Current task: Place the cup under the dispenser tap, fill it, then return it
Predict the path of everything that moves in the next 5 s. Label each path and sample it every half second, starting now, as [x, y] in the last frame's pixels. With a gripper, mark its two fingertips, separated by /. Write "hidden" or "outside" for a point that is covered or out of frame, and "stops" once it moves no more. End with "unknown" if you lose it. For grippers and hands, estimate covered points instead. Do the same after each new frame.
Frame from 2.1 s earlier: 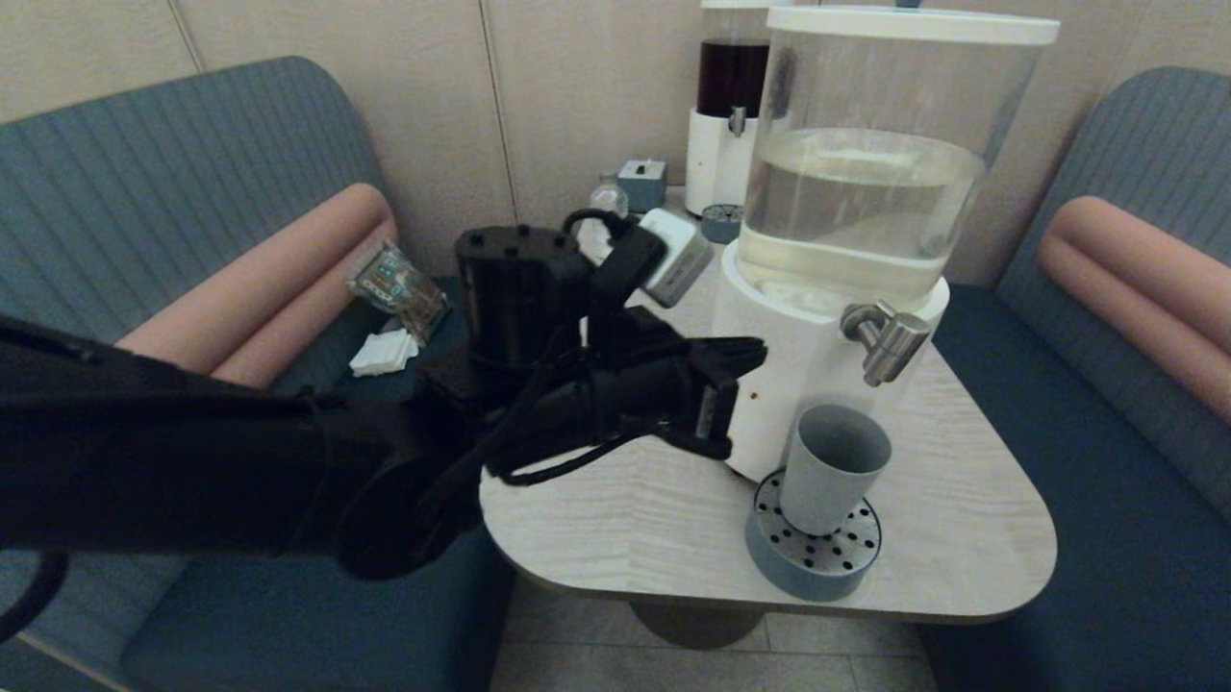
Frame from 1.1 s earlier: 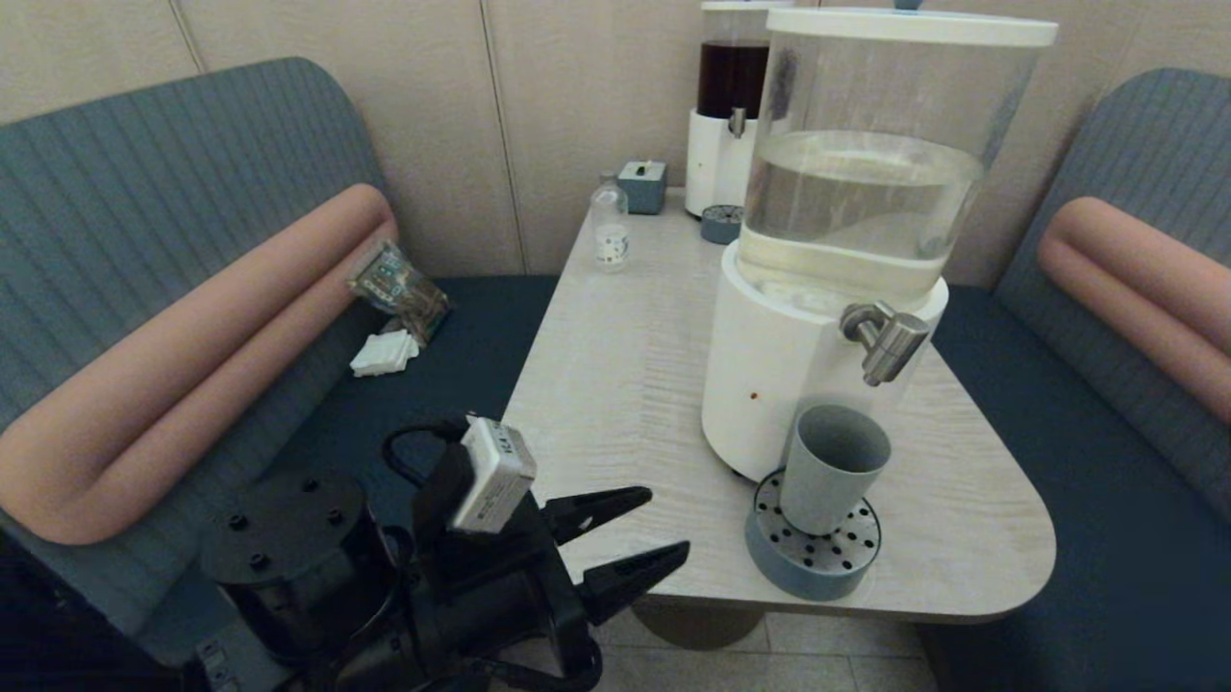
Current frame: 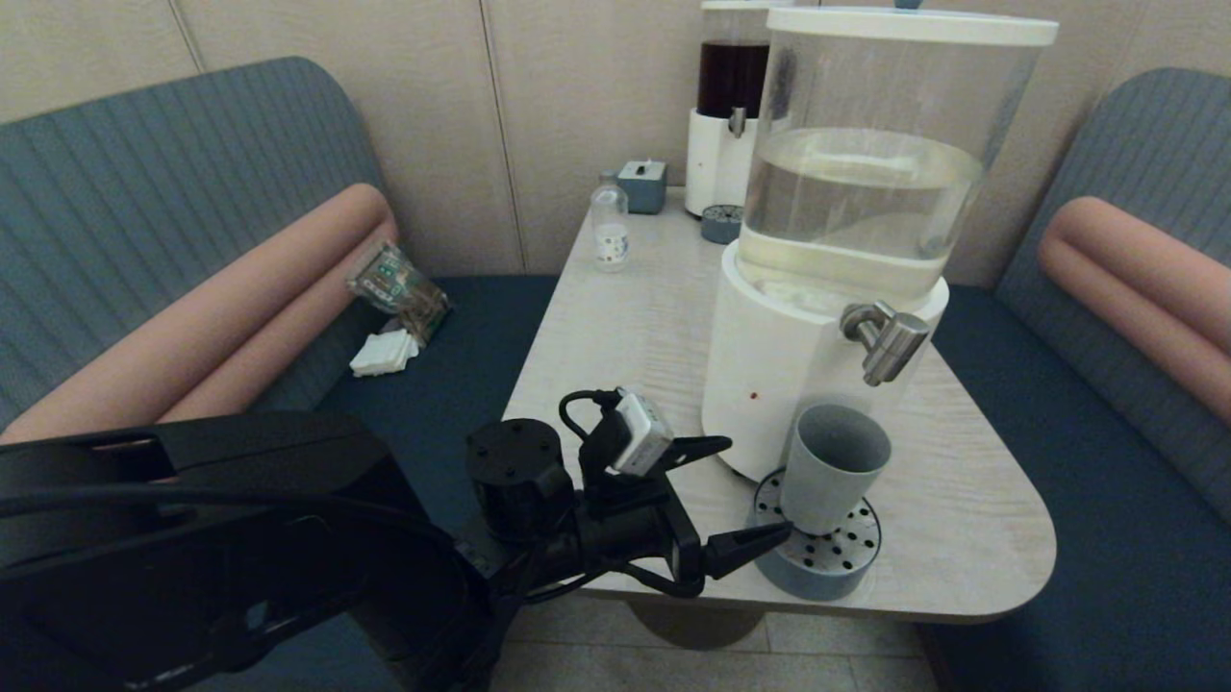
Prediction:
robot's left gripper: [730, 439]/[790, 522] [732, 444]/[793, 529] [735, 439]/[796, 521] [737, 431]/[794, 509] [747, 432]/[802, 511] [761, 432]/[815, 515] [780, 439]/[836, 525] [794, 443]/[849, 530] [810, 435]/[867, 523] [819, 432]/[877, 520] [830, 442]/[868, 498]

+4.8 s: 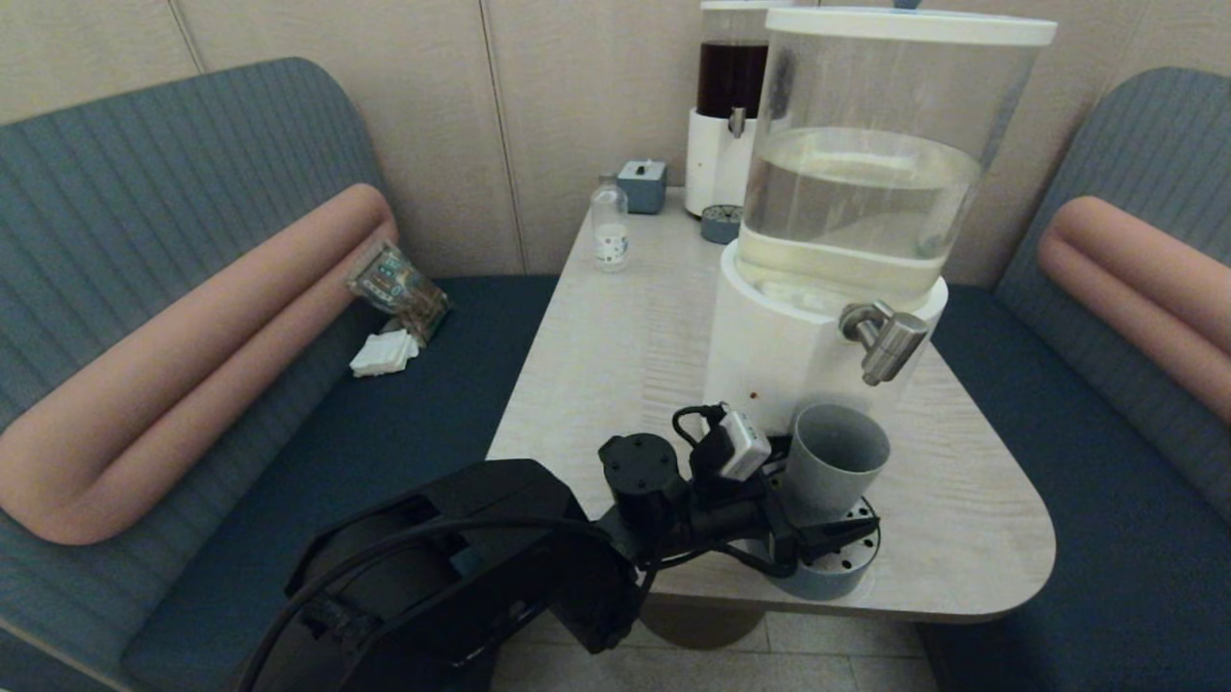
grey cup: [833, 469] [835, 472] [808, 484] [667, 404] [583, 339] [569, 345] [570, 356] [571, 365] stops
robot's left gripper: [823, 436]/[874, 515] [833, 446]/[868, 499] [803, 461]/[839, 514] [664, 385]/[695, 422] [584, 317]/[612, 343] [572, 332]/[599, 354] [573, 354]/[601, 377] [568, 351]/[606, 381] [556, 363]/[599, 396] [538, 379]/[585, 416] [511, 400]/[550, 433]

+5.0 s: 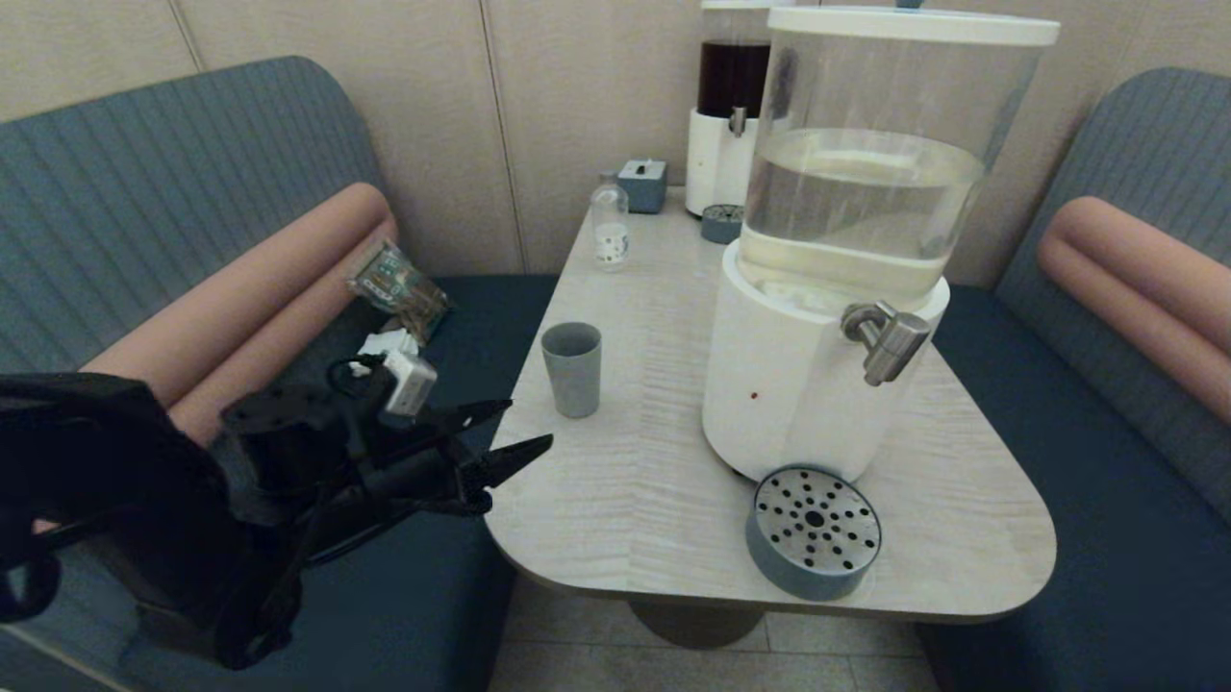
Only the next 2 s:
robot's left gripper: [511, 400]/[550, 433] [368, 302]/[370, 303] outside outside outside

